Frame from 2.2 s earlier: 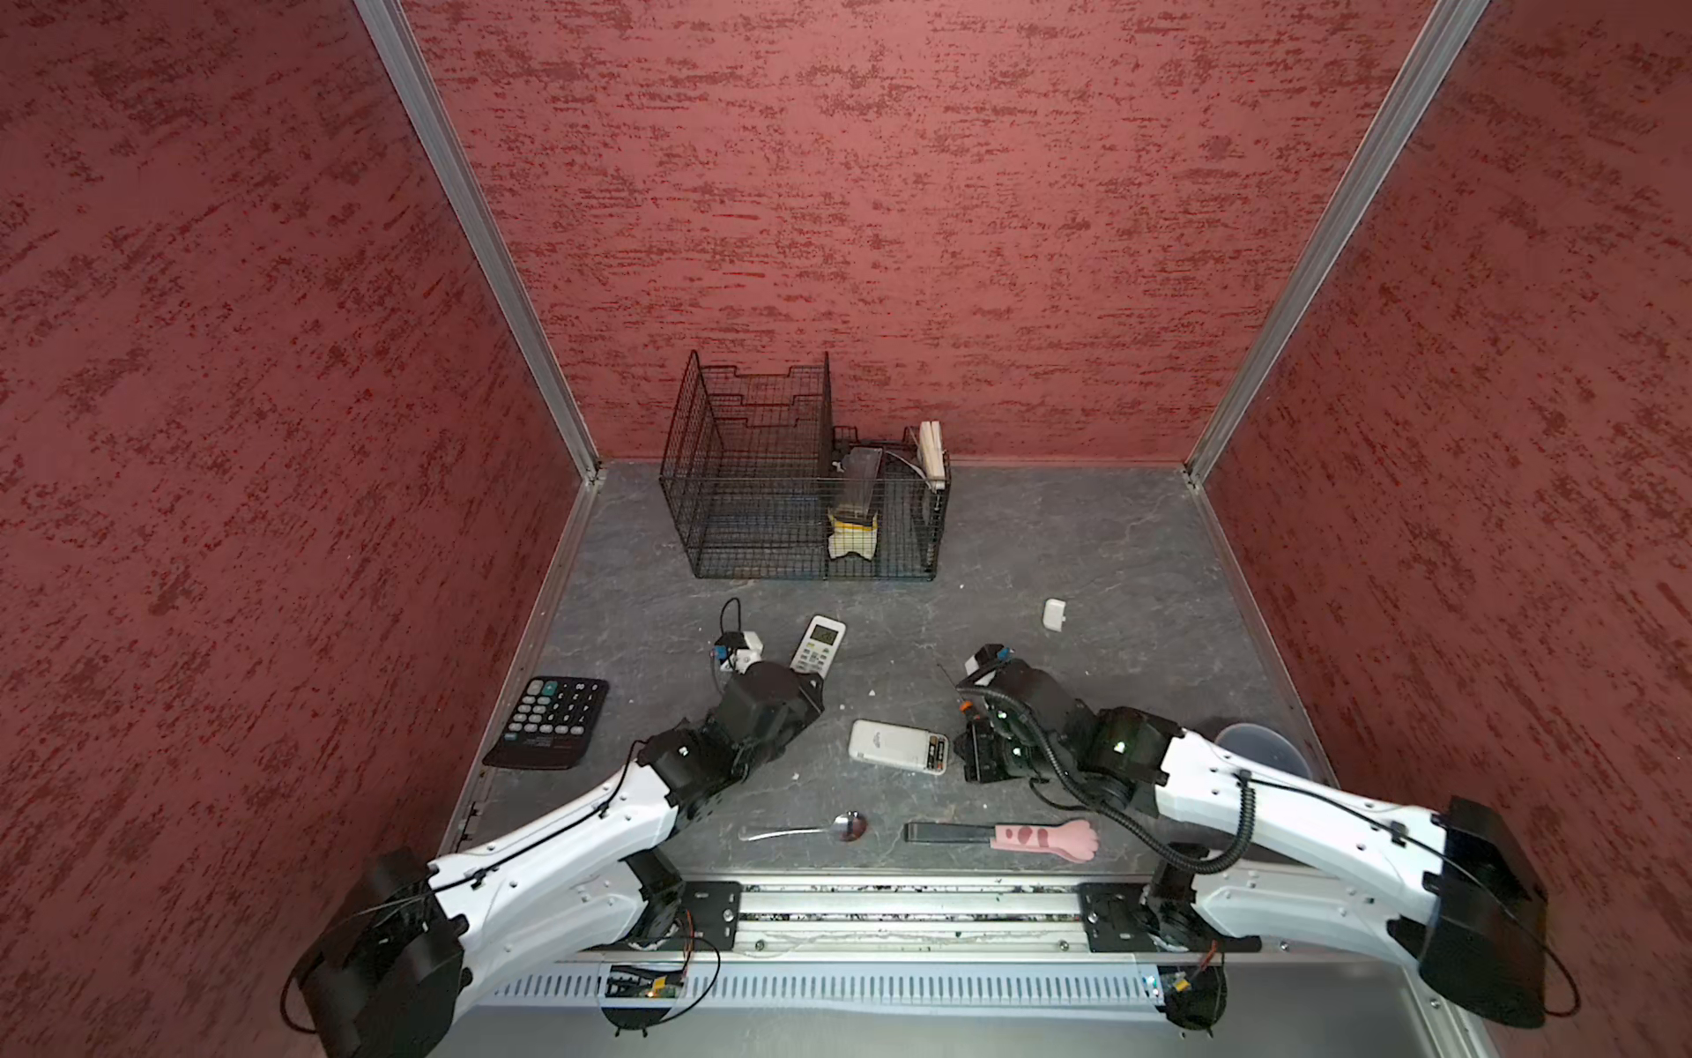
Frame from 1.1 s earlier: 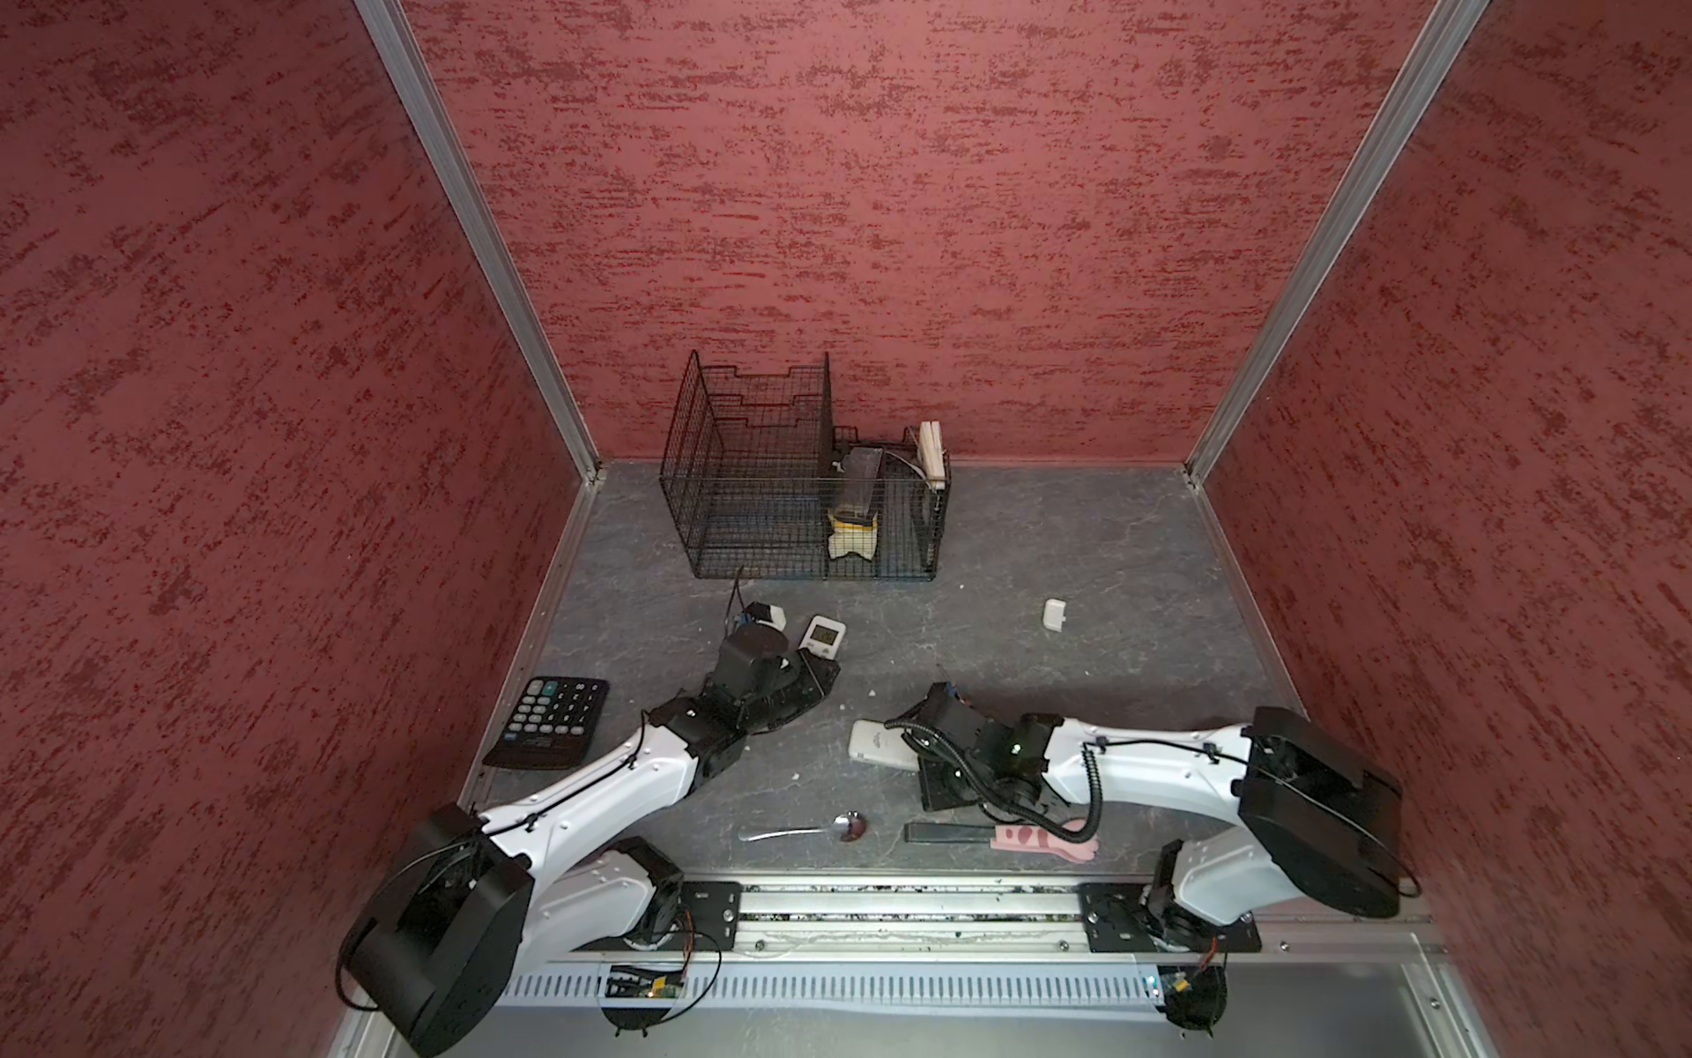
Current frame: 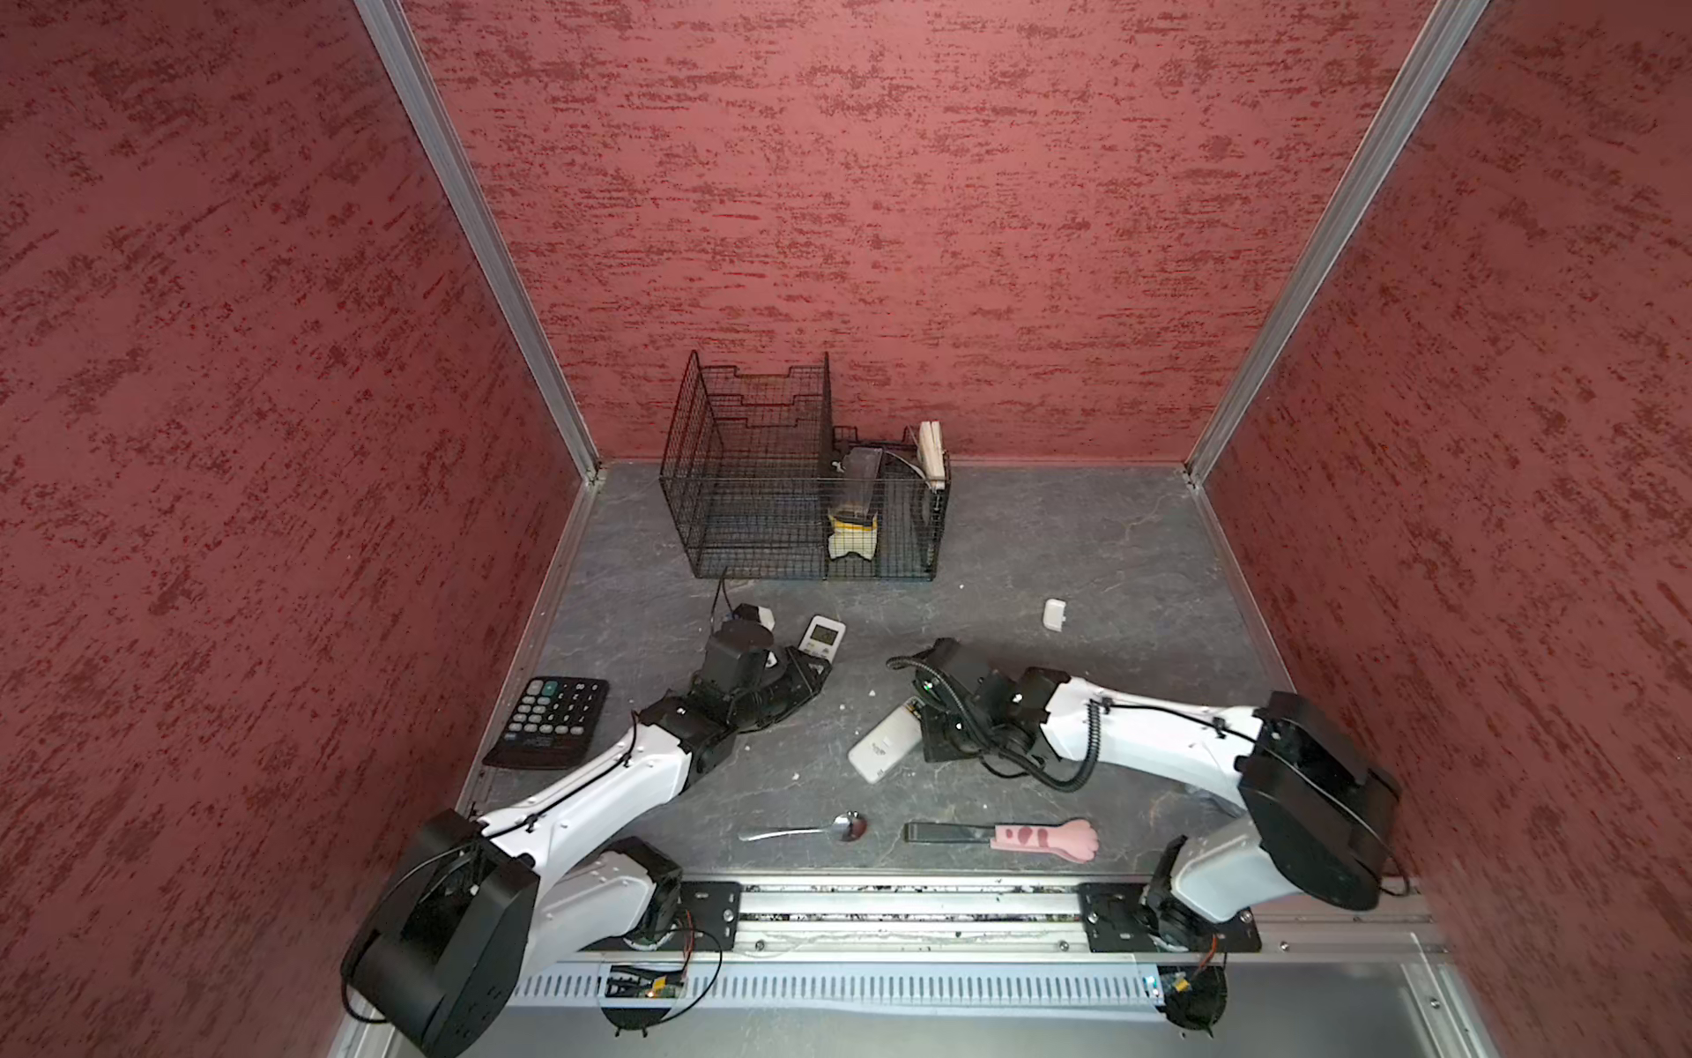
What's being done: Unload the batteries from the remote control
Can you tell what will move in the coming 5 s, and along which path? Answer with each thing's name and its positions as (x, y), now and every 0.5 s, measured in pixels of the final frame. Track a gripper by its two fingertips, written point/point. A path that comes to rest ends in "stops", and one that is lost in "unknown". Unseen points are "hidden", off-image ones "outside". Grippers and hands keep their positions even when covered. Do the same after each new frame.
orange and black screwdriver: hidden (970, 712) (970, 712) (970, 712) (960, 709) (931, 699) (909, 680) (902, 662) (897, 653) stops
robot's left gripper: (819, 672)/(829, 664) (836, 623)/(849, 615) (836, 630)/(850, 621) (837, 628)/(851, 620) (844, 626)/(859, 616) (860, 603)/(872, 593) (883, 621)/(897, 612) (883, 641)/(900, 633) (893, 650)/(909, 644) (888, 637)/(903, 631) (895, 627)/(902, 624)
robot's right gripper: (932, 737)/(934, 736) (964, 708)/(997, 705) (966, 731)/(998, 726) (965, 740)/(992, 735) (970, 739)/(984, 735) (930, 724)/(942, 719) (912, 700)/(923, 696) (906, 685)/(916, 681) (900, 677)/(909, 674) stops

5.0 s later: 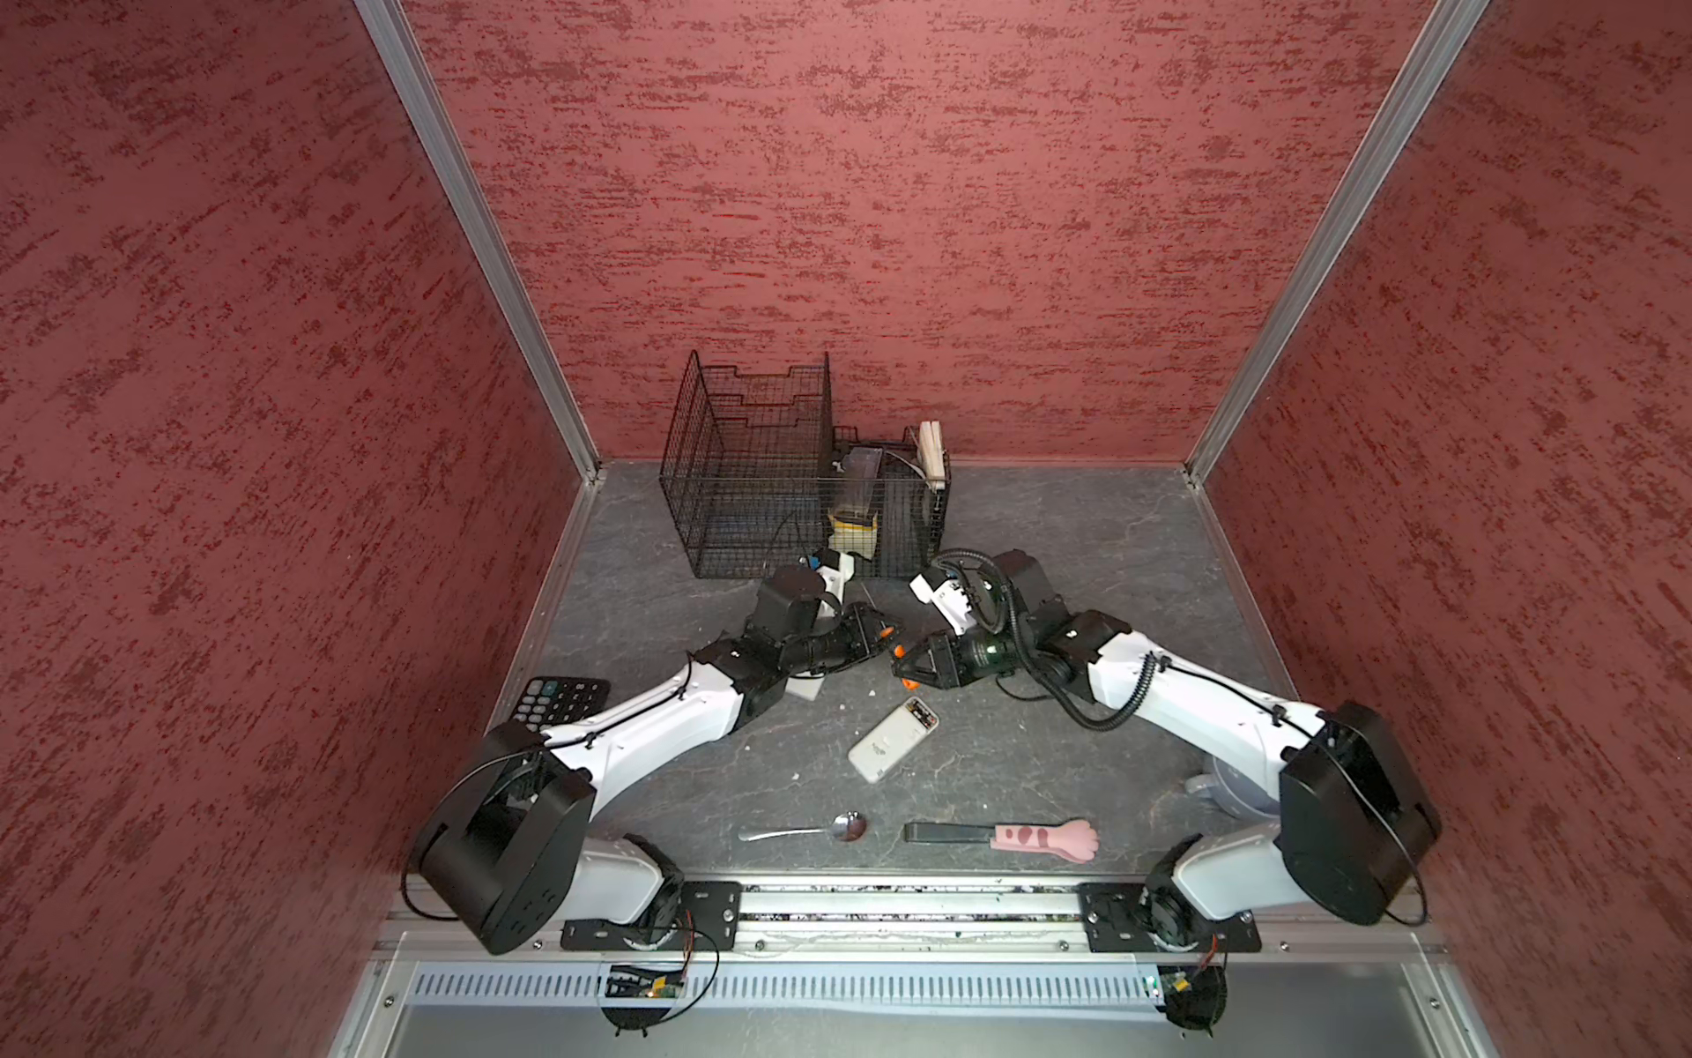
orange and black screwdriver: (894, 645) (888, 626) (875, 579) (873, 566) (878, 566) (883, 566) (896, 591) (909, 615) (925, 640) (952, 662) (985, 677)
robot's left gripper: (895, 627)/(902, 624) (891, 610)/(897, 606) (863, 554)/(867, 549) (867, 548)/(871, 542) (873, 550)/(877, 544) (873, 546)/(876, 541) (871, 546)/(875, 541) (825, 567)/(839, 552) (773, 606)/(790, 589) (817, 660)/(847, 649) (853, 709)/(897, 723)
robot's right gripper: (895, 669)/(904, 666) (895, 652)/(908, 649) (911, 598)/(925, 604) (887, 573)/(897, 582) (877, 559)/(884, 567) (877, 561)/(882, 567) (874, 562)/(879, 567) (898, 587)/(906, 591) (932, 643)/(944, 644) (952, 669)/(965, 669) (992, 681)/(1005, 686)

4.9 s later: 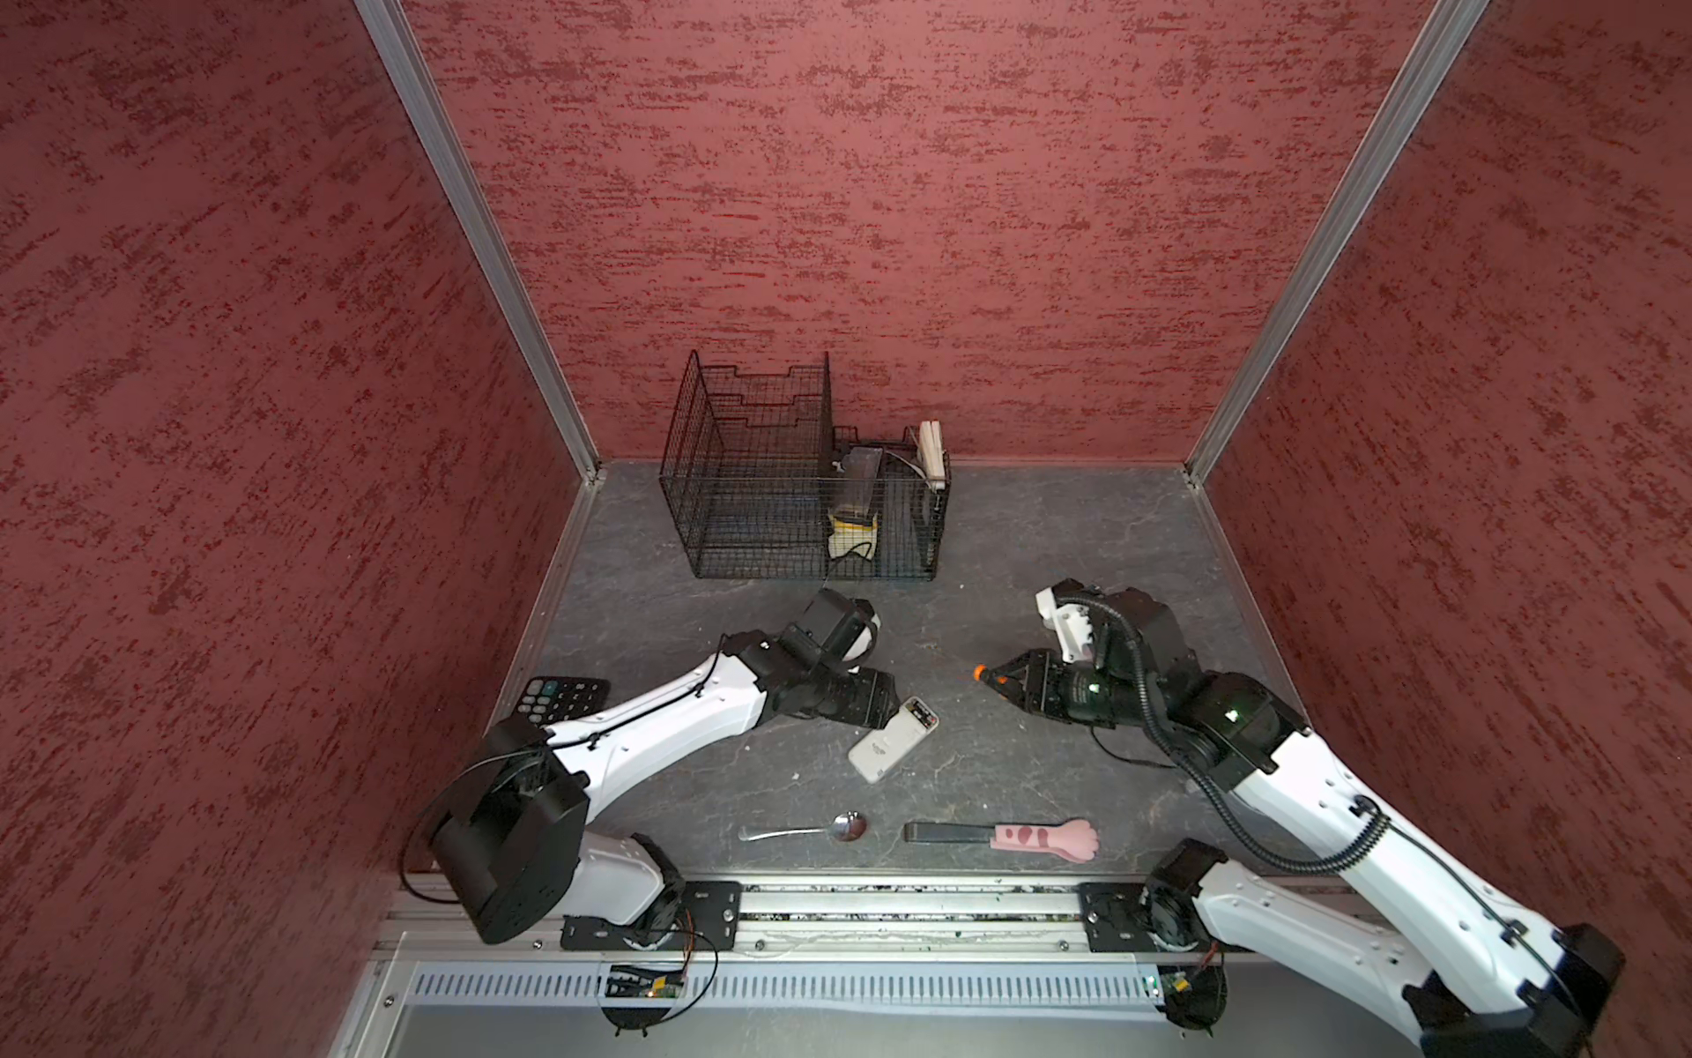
orange and black screwdriver: (984, 674) (991, 688) (993, 691) (992, 700) (983, 719) (972, 732) stops
robot's left gripper: (853, 700)/(897, 709) (853, 729)/(895, 754) (856, 739)/(894, 767) (865, 745)/(894, 769) stops
robot's right gripper: (989, 679)/(1002, 683) (997, 691)/(1011, 697) (1001, 692)/(1015, 700) (998, 701)/(1011, 709) (984, 719)/(998, 727) (968, 731)/(982, 740) stops

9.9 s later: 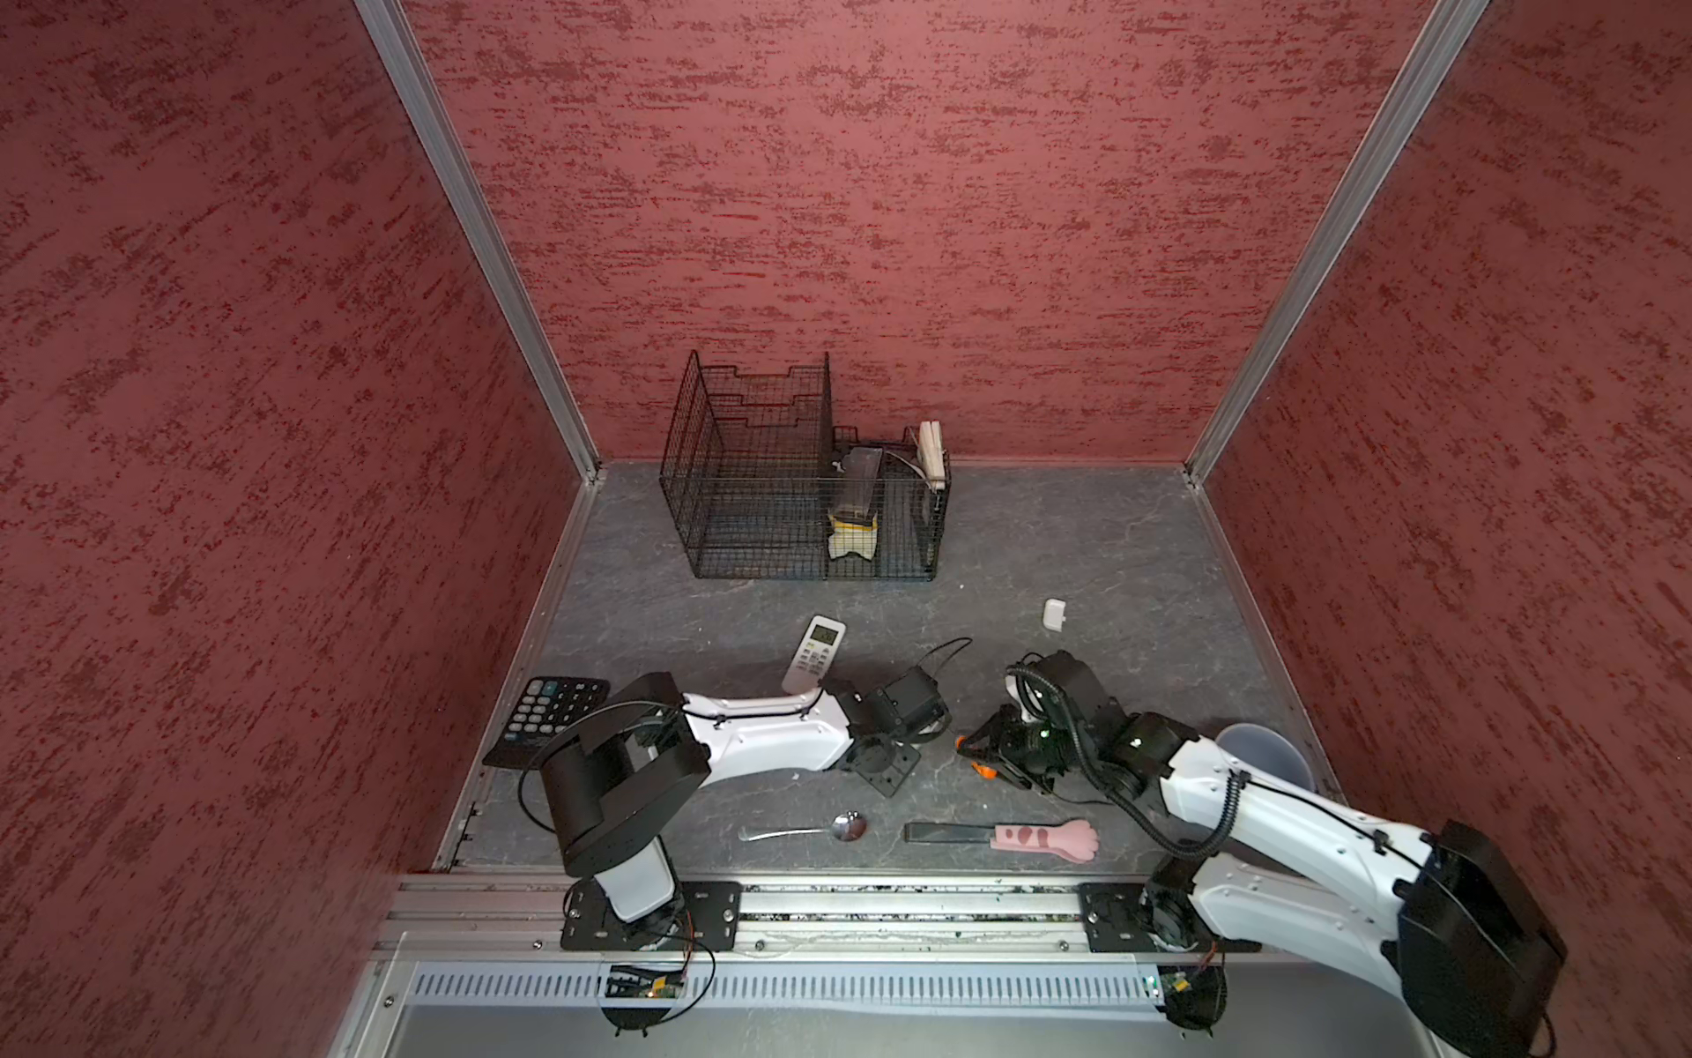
orange and black screwdriver: (965, 746) (965, 743) (968, 741) (968, 735) (966, 714) (972, 702) (981, 693) (975, 696) (970, 700) (971, 711) (976, 728)
robot's left gripper: (872, 750)/(900, 775) (872, 750)/(900, 775) (872, 750)/(900, 775) (872, 750)/(901, 775) (879, 751)/(906, 777) (883, 749)/(915, 780) (873, 751)/(910, 781) (856, 749)/(898, 773) (827, 742)/(872, 761) (822, 735)/(867, 748) (840, 714)/(883, 720)
robot's right gripper: (960, 747)/(972, 757) (960, 743)/(972, 753) (963, 736)/(974, 746) (964, 733)/(976, 743) (960, 709)/(971, 719) (970, 705)/(980, 715) (979, 697)/(989, 706) (976, 692)/(986, 700) (969, 698)/(979, 706) (974, 730)/(985, 736) (983, 753)/(995, 759)

